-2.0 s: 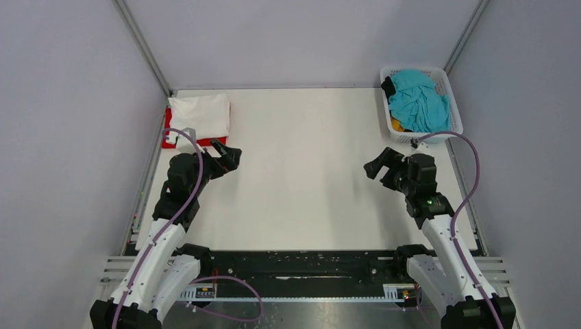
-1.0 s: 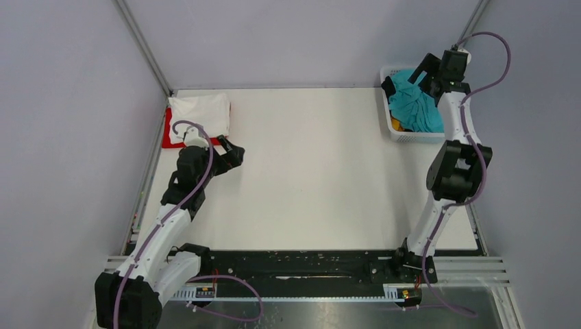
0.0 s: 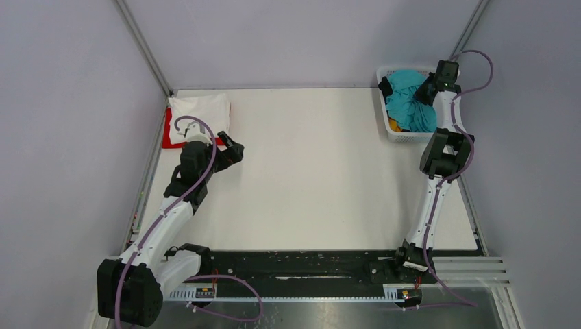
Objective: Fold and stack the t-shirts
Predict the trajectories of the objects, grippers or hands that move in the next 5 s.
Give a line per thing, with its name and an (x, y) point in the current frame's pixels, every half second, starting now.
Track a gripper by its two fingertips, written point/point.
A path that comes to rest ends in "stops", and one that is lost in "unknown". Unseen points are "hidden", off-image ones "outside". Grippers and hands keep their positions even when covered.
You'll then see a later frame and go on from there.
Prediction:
turquoise t-shirt: (415, 102) (409, 102) (405, 73) (337, 80) (301, 174) (319, 183) (320, 184) (320, 184) (321, 184) (309, 188) (305, 190)
robot's left gripper: (220, 155)/(241, 146) (219, 154)/(241, 145) (219, 151)/(240, 143) (219, 153)/(241, 145) (220, 158)/(241, 148) (235, 174)/(256, 164) (253, 187)/(274, 181) (269, 187)/(290, 183) (286, 197)/(287, 197) (265, 190)/(266, 190) (262, 194)/(263, 194)
robot's right gripper: (414, 96)/(415, 97) (407, 94)/(408, 95) (410, 48)/(411, 49) (351, 44)/(352, 43) (332, 131)/(333, 132) (347, 147)/(368, 153) (344, 156)/(367, 158) (340, 170)/(363, 171) (336, 182)/(360, 180) (316, 149)/(338, 144) (309, 164)/(322, 160)

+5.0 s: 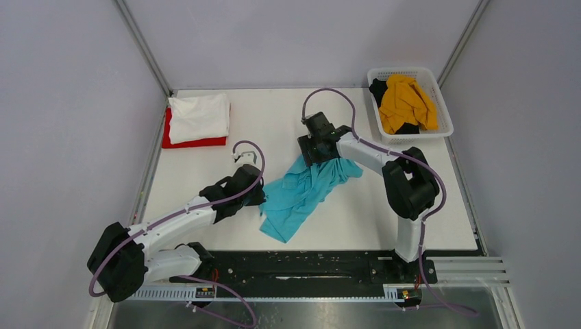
turquoise t-shirt: (305, 191) (305, 180) (311, 131) (318, 160) (312, 176) (308, 175) (306, 174) stops
robot's left gripper: (262, 194)/(263, 194) (261, 179)/(262, 178) (227, 93)/(228, 93) (219, 93)/(220, 93) (233, 118)/(234, 117) (224, 140)/(246, 129) (231, 162)/(251, 150) (232, 151)/(240, 146) (226, 156)/(235, 152) (230, 157)/(230, 157) (234, 128)/(234, 127)
robot's right gripper: (308, 164)/(323, 159) (325, 153)/(325, 153) (369, 88)/(369, 88) (401, 95)/(401, 95) (325, 105)/(326, 105) (308, 130)/(331, 126) (322, 172)/(345, 173) (322, 176)/(344, 177) (326, 176)/(348, 178) (327, 176)/(349, 178) (331, 177)/(354, 179)

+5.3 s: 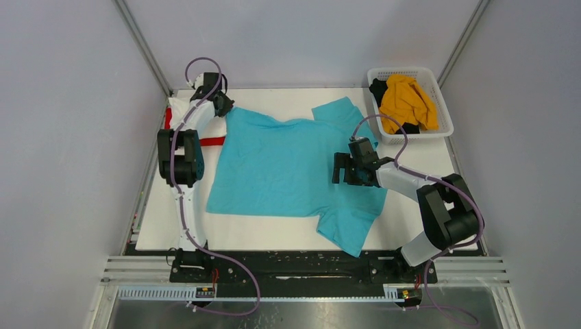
robot's left gripper: (229, 109)/(229, 108) (224, 109)/(239, 92) (233, 156)/(253, 143) (202, 205)/(219, 187) (205, 203)/(211, 197) (210, 199)/(211, 199) (208, 205)/(209, 204) (210, 206)/(210, 205) (209, 210)/(210, 210) (211, 212)/(212, 212) (215, 195)/(215, 195)
robot's right gripper: (333, 180)/(356, 182) (334, 180)/(357, 182) (334, 180)/(357, 182) (333, 180)/(356, 182) (333, 180)/(355, 183) (336, 183)/(359, 185) (331, 221)/(353, 217) (341, 248)/(355, 243) (359, 256)/(359, 256) (361, 245)/(361, 245) (361, 211)/(361, 211)

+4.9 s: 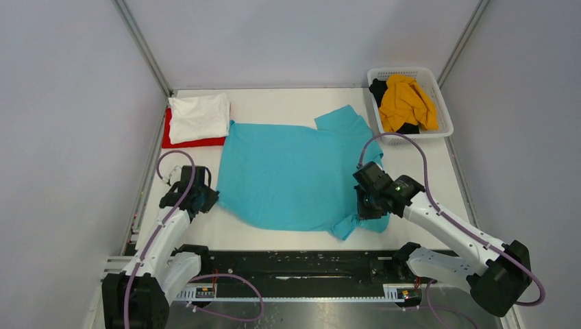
turquoise t-shirt: (305, 176) (307, 170) (306, 167) (306, 163) (307, 169) (308, 183) (309, 196) stops
robot's left gripper: (215, 199)/(215, 199) (213, 182)/(214, 182) (210, 180)/(216, 172) (211, 172)/(226, 151) (234, 177)/(249, 159) (233, 201)/(249, 184) (227, 220)/(243, 202) (217, 185)/(236, 168) (215, 158)/(232, 146) (224, 158)/(232, 152) (227, 159)/(228, 159)
robot's right gripper: (361, 217)/(361, 217) (363, 190)/(363, 190) (359, 164)/(360, 164) (347, 166)/(371, 168) (328, 182)/(351, 183) (333, 202)/(356, 205) (338, 218)/(361, 223) (335, 193)/(358, 197) (337, 191)/(360, 194) (339, 190)/(362, 193) (343, 189)/(366, 193)

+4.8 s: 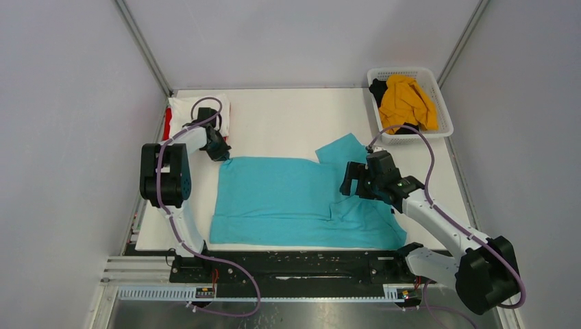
turquoise t-shirt: (310, 200) (310, 200) (310, 200) (310, 200) (310, 200) (309, 201) (308, 202) (306, 209) (307, 214) stops
robot's left gripper: (227, 159)/(228, 159) (227, 162)/(227, 162) (228, 160)/(229, 160) (230, 160)/(230, 160) (230, 160)/(230, 160) (229, 159)/(230, 159) (227, 167)/(228, 167) (220, 169)/(221, 169) (214, 175)/(215, 174) (198, 199)/(211, 185) (222, 187)/(240, 169)
robot's right gripper: (341, 189)/(364, 192) (341, 168)/(365, 172) (335, 133)/(357, 136) (333, 125)/(354, 129) (333, 138)/(352, 142) (345, 143)/(345, 143) (352, 156)/(352, 156) (364, 183)/(364, 183) (366, 201)/(366, 201) (346, 251)/(370, 250) (335, 211)/(359, 211)

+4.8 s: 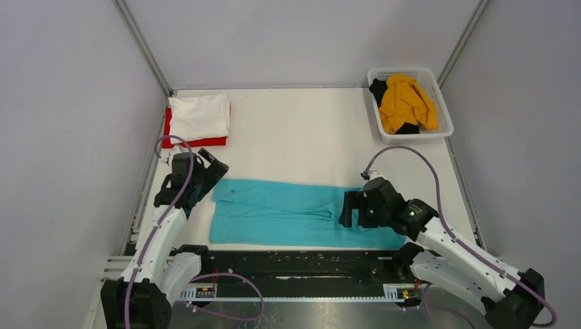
turquoise t-shirt: (307, 214) (307, 214) (307, 214) (307, 214) (307, 213) (301, 196) (306, 183) (311, 179) stops
robot's left gripper: (210, 186)/(227, 167) (225, 191)/(243, 175) (224, 192)/(242, 175) (229, 192)/(248, 177) (236, 199)/(257, 186) (245, 202)/(265, 189) (276, 214)/(297, 204) (303, 224)/(326, 220) (270, 221)/(295, 223) (275, 246)/(284, 246) (277, 247)/(277, 247)
robot's right gripper: (339, 221)/(363, 220) (324, 214)/(347, 211) (315, 233)/(334, 224) (323, 224)/(345, 220) (335, 218)/(358, 225) (331, 174)/(353, 183) (302, 119)/(320, 128) (295, 115)/(312, 124) (325, 134)/(349, 138) (324, 225)/(345, 224) (322, 253)/(335, 251)

